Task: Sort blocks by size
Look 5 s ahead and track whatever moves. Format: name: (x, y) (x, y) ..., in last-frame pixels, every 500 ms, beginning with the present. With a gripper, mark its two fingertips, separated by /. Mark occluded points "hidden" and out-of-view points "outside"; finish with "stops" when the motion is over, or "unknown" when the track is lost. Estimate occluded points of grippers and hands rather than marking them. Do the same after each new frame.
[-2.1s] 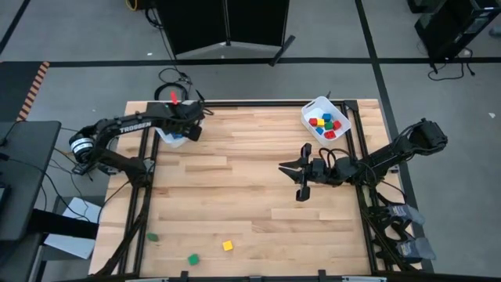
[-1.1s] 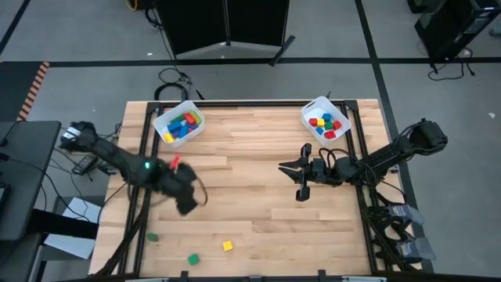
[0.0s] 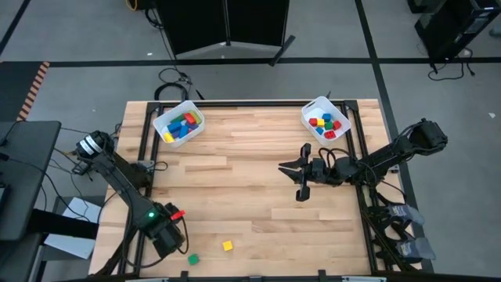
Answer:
yellow cube: (228, 245) (228, 245) (228, 245) (228, 245) (227, 244) (233, 213) (281, 149) (311, 111) hidden hidden hidden
robot's left gripper: (153, 229)/(160, 241) (161, 227)/(168, 241) (166, 227)/(174, 240) (168, 226)/(176, 239) (169, 225)/(177, 238) (170, 225)/(177, 238) (171, 224)/(178, 237) (164, 233)/(171, 247) (151, 236)/(158, 250) (149, 230)/(156, 244) (147, 230)/(154, 244)
robot's right gripper: (279, 168)/(279, 164) (258, 218)/(256, 210) (243, 255)/(237, 239) (231, 255)/(227, 239) (228, 251)/(225, 241) (229, 219)/(229, 211) (294, 124)/(300, 120) (308, 113)/(319, 109) (302, 115)/(313, 110) (296, 120)/(307, 114) (291, 127)/(301, 120)

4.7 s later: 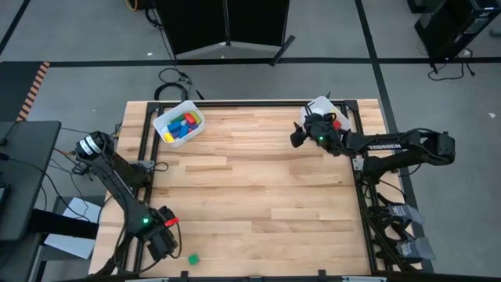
robot's left gripper: (147, 230)/(154, 243) (149, 232)/(155, 246) (149, 232)/(155, 245) (150, 233)/(155, 243) (150, 233)/(155, 243) (151, 235)/(154, 241) (157, 231)/(160, 237) (177, 192)/(182, 197) (174, 139)/(180, 141) (177, 124)/(183, 126) (180, 128)/(186, 129)
robot's right gripper: (294, 123)/(304, 117) (290, 129)/(299, 122) (288, 131)/(298, 124) (288, 131)/(298, 124) (288, 131)/(298, 124) (288, 131)/(298, 124) (288, 132)/(297, 125) (283, 138)/(291, 130) (270, 158)/(276, 149) (259, 168)/(264, 157) (255, 177)/(259, 164)

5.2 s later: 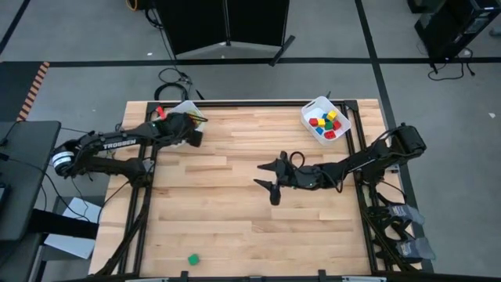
green cube: (193, 259) (193, 259) (193, 259) (193, 259) (193, 259) (193, 259) (193, 259) (192, 257) (186, 250) (180, 208) (212, 167)
robot's left gripper: (181, 130)/(191, 132) (193, 122)/(203, 127) (195, 131)/(203, 137) (196, 133)/(203, 139) (196, 133)/(203, 139) (195, 132)/(203, 138) (194, 131)/(203, 137) (194, 131)/(203, 137) (195, 133)/(203, 140) (196, 134)/(204, 141) (195, 137)/(202, 145)
robot's right gripper: (254, 179)/(258, 167) (233, 222)/(231, 207) (211, 260)/(205, 242) (201, 268)/(194, 251) (197, 268)/(191, 250) (197, 268)/(191, 251) (196, 265)/(191, 251) (194, 264)/(191, 256) (188, 255)/(185, 247) (180, 213)/(179, 206) (208, 171)/(210, 164)

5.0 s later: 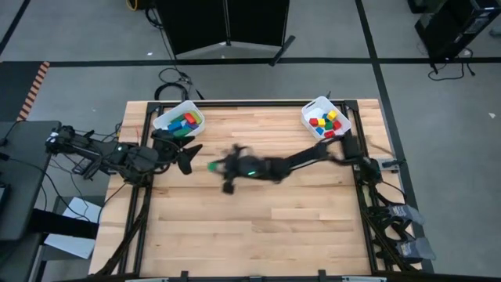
green cube: (212, 167) (297, 118) (315, 127) stops
robot's left gripper: (195, 137)/(202, 145) (203, 142)/(211, 150) (209, 145)/(217, 153) (208, 152)/(215, 162) (220, 163)/(220, 163) (205, 156)/(205, 156) (207, 156)/(207, 156) (193, 155)/(193, 155) (194, 165)/(194, 165) (195, 157)/(196, 158) (195, 156)/(196, 157)
robot's right gripper: (208, 171)/(210, 164) (292, 122)/(297, 118) (314, 108)/(323, 105) (300, 117)/(305, 113) (305, 161)/(305, 160) (310, 166)/(310, 166) (314, 170)/(314, 170) stops

